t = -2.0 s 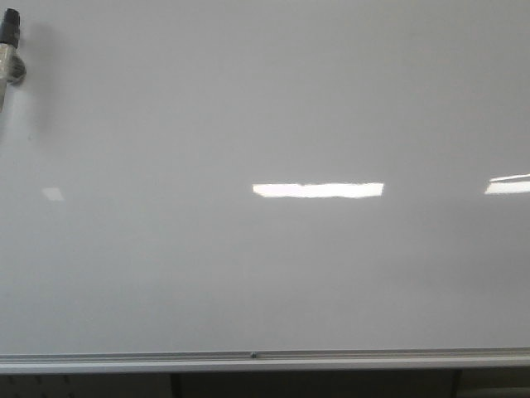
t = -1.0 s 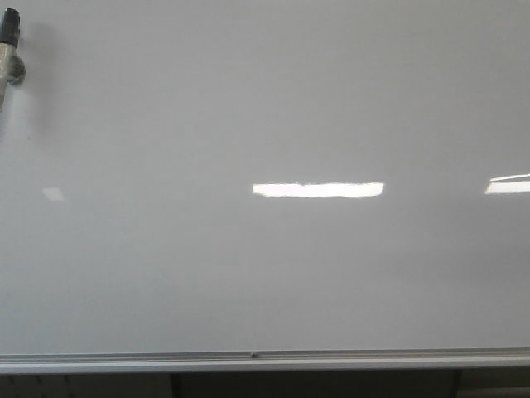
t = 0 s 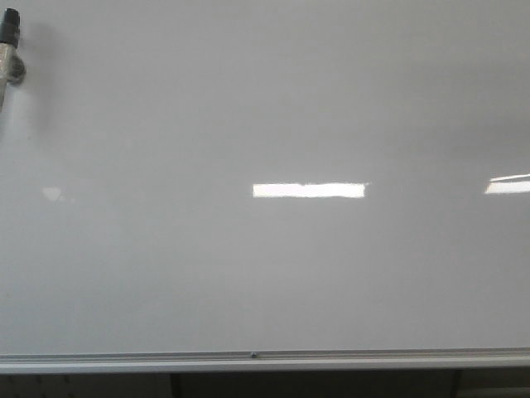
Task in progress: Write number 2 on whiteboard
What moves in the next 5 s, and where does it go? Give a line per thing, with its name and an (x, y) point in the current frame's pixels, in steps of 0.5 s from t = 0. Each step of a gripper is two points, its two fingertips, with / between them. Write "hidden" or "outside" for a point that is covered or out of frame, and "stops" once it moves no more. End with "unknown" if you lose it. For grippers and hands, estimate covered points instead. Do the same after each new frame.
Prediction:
black-and-white marker with taped magnet: (7, 63) (7, 63) (7, 63) (7, 63) (7, 63) (7, 63) (7, 63) (9, 55) (3, 21) (97, 28) (227, 60)
left gripper: outside outside outside outside (2, 27)/(8, 86) (36, 41)/(25, 95) (44, 55)/(27, 105) (43, 62)/(15, 112) outside (99, 101)/(83, 88) (182, 154)/(163, 135)

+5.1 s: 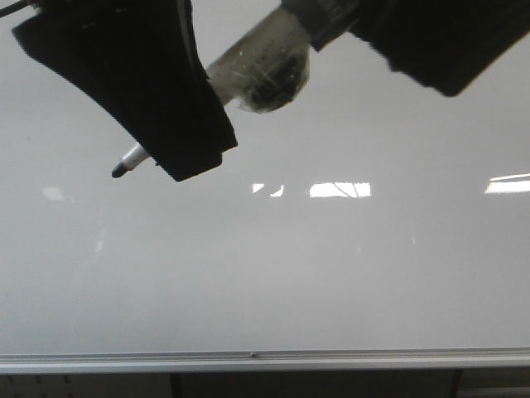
black-and-white marker with taped magnet: (253, 66) (252, 66) (251, 66) (361, 82) (473, 98) (504, 68) (476, 4) (440, 40) (436, 85) (436, 125) (476, 111)
right gripper: (422, 76)/(366, 29) (369, 65)/(337, 31) (316, 53)/(309, 33) outside outside outside (492, 7)/(499, 18) (437, 42)/(453, 56) (421, 91)/(442, 104) (424, 139)/(446, 153) (467, 119)/(487, 143)

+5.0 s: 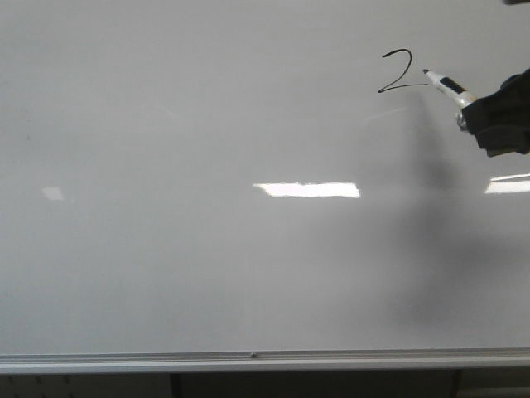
black-and-white marker with taped magnet: (476, 111) (489, 117) (473, 132) (449, 123) (353, 80) hidden hidden hidden (8, 56) stops
left gripper: outside outside (363, 145)/(328, 120) (383, 177)/(343, 156) (292, 122)/(261, 109) outside outside outside (34, 73)/(21, 98) (31, 69)/(31, 94) outside

